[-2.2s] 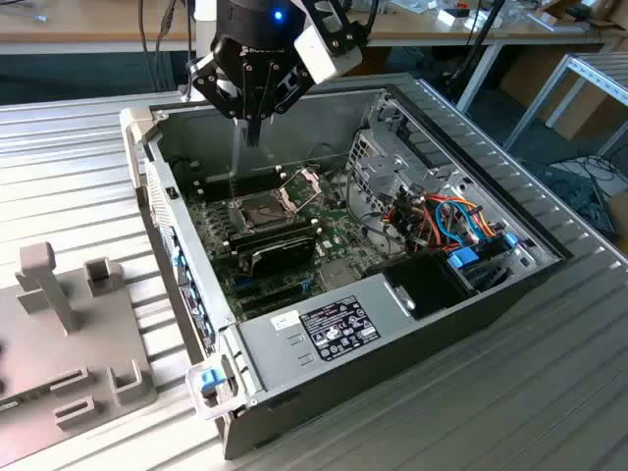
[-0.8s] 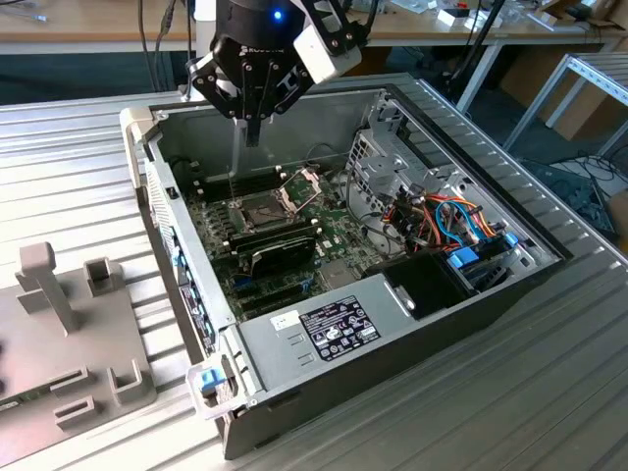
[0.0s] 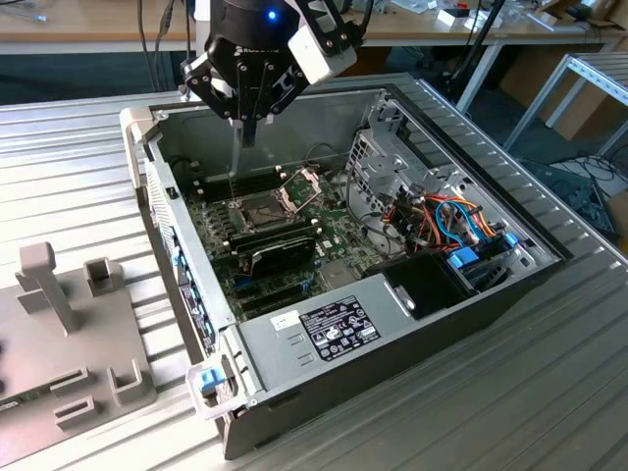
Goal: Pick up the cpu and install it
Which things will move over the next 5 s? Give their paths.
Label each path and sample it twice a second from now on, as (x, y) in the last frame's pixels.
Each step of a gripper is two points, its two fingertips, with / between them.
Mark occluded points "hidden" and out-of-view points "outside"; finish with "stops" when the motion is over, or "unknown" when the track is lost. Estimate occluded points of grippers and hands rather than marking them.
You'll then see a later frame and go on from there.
gripper: (246, 142)/(246, 142) (245, 142)/(245, 142) (243, 143)/(242, 143) (238, 144)/(238, 144) (236, 144)/(236, 144) (236, 144)/(235, 144) (234, 144)/(233, 144) stops

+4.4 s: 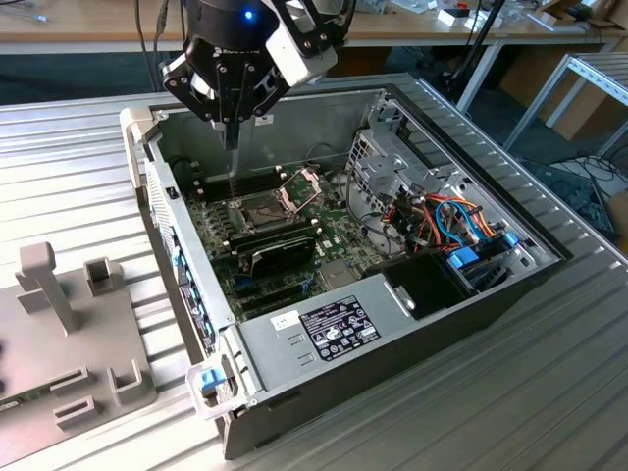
gripper: (230, 145)/(229, 145) (229, 145)/(229, 145) (228, 145)/(228, 145) (226, 146)/(226, 146) (223, 146)/(222, 146) (219, 147)/(218, 147) (215, 148)/(214, 148) (209, 149)/(208, 149) (206, 149)/(205, 149) (201, 150)/(200, 150) (196, 151)/(196, 151)

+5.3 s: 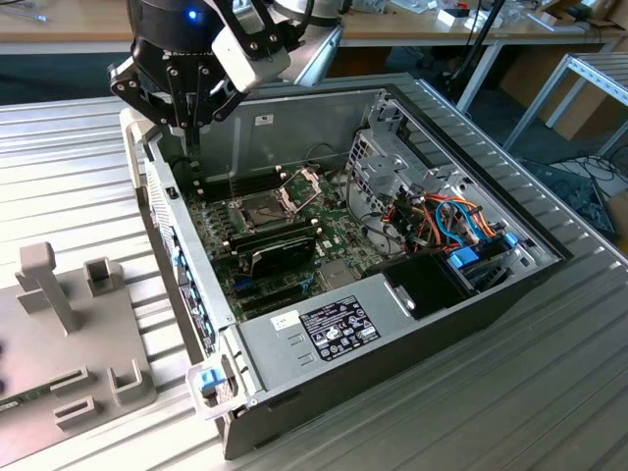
gripper: (193, 152)/(192, 152) (184, 153)/(184, 153) (177, 154)/(176, 154) (172, 155)/(171, 155) (169, 156)/(168, 156) (168, 156)/(167, 156) (168, 156)/(167, 156) (166, 156)/(166, 156) (163, 157)/(162, 157) stops

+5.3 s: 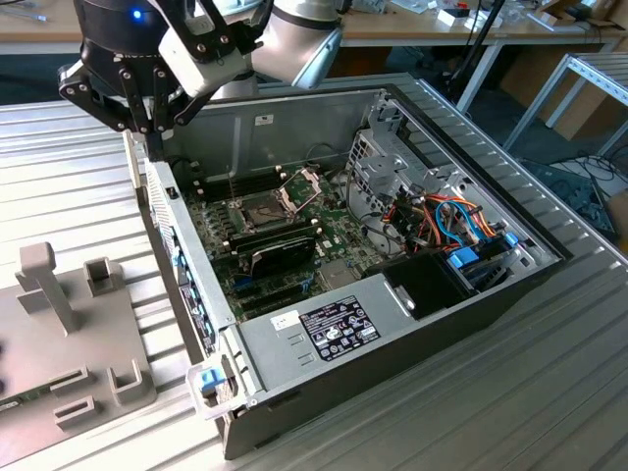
gripper: (156, 158)/(156, 158) (149, 159)/(149, 159) (143, 160)/(142, 161) (137, 162)/(136, 162) (127, 163)/(126, 163) (118, 165)/(117, 165) (109, 166)/(108, 166) (97, 168)/(96, 168) (89, 169)/(88, 169) (82, 170)/(81, 170) (73, 172)/(73, 172)

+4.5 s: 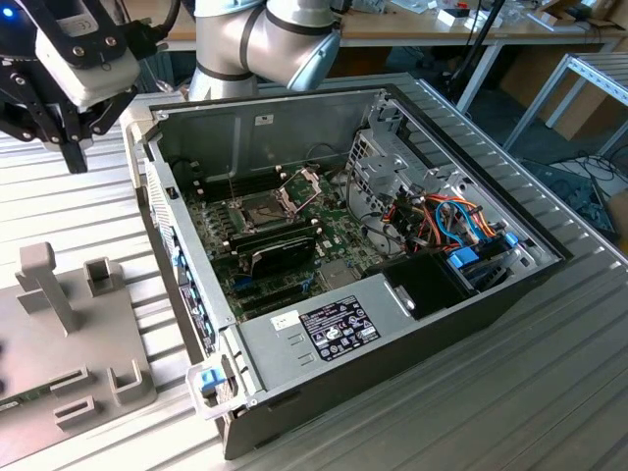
gripper: (82, 170)/(81, 170) (73, 172)/(73, 172) (65, 173)/(64, 173) (56, 175)/(56, 175) (48, 176)/(47, 176) (39, 177)/(39, 178) (30, 179)/(29, 179) (22, 180)/(21, 181) (10, 183)/(9, 183) outside outside

